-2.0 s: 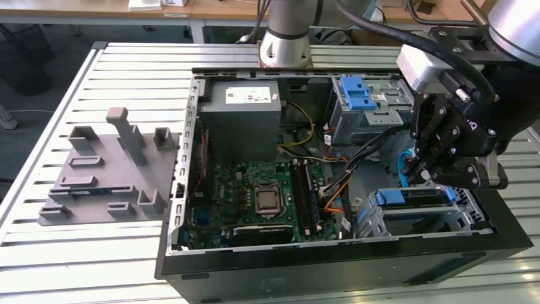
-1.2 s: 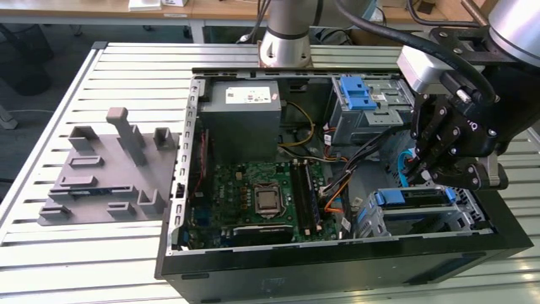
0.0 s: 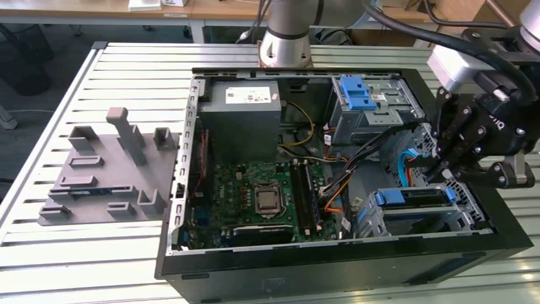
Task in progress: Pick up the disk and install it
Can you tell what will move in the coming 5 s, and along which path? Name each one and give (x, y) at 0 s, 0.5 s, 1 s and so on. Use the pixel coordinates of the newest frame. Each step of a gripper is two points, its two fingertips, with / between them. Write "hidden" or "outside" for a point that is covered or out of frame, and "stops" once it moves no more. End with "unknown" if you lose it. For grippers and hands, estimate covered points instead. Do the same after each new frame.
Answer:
gripper: (432, 173)/(435, 179) (447, 170)/(450, 176) (450, 164)/(453, 170) (444, 155)/(447, 160) (443, 152)/(446, 157) (443, 152)/(446, 157) (437, 146)/(443, 157) stops

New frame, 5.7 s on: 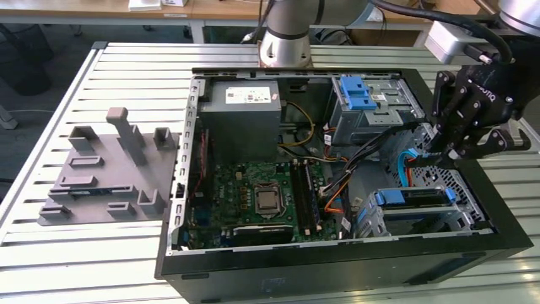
gripper: (436, 151)/(444, 163) (433, 148)/(440, 160) (429, 148)/(436, 160) (428, 152)/(435, 163) (430, 156)/(434, 162) (431, 157)/(433, 161) (431, 162)/(433, 166) (432, 172)/(434, 176) (432, 174)/(434, 177) (432, 178)/(435, 182) (431, 183)/(433, 187)

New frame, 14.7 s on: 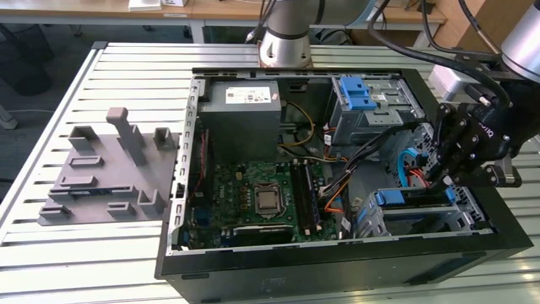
gripper: (435, 179)/(439, 188) (437, 183)/(437, 184) (437, 183)/(437, 184) (437, 183)/(437, 184) (437, 183)/(438, 183) (437, 183)/(438, 183) (438, 182)/(438, 183) (441, 179)/(441, 180) (437, 179)/(438, 179) (441, 174)/(441, 175) (437, 173)/(437, 173)

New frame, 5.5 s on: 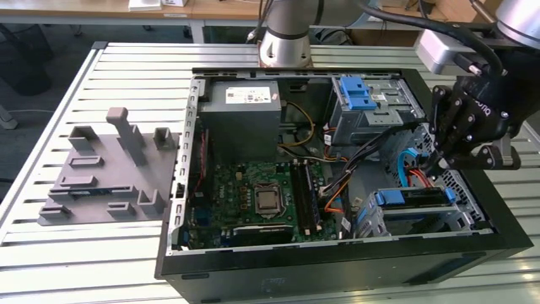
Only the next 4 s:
gripper: (433, 170)/(433, 171) (433, 164)/(433, 164) (430, 158)/(430, 158) (429, 157)/(429, 157) (431, 155)/(431, 155) (429, 155)/(430, 156) (426, 152)/(430, 159) (424, 149)/(428, 158) (421, 148)/(426, 157)

